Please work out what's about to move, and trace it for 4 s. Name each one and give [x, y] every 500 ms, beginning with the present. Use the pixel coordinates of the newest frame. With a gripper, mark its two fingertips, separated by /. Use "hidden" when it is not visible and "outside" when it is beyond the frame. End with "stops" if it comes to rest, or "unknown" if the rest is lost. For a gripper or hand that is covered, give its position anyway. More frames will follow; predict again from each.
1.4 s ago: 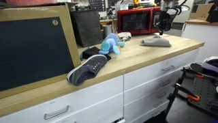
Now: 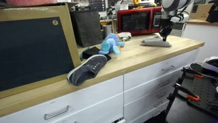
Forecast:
gripper: [164, 41]/[164, 41] [160, 36]/[160, 36] [155, 40]/[155, 40] [152, 39]/[152, 39] [150, 37]/[150, 37] [153, 33]/[148, 34] [156, 28]/[148, 29] [156, 25]/[147, 26] [154, 19]/[147, 20]

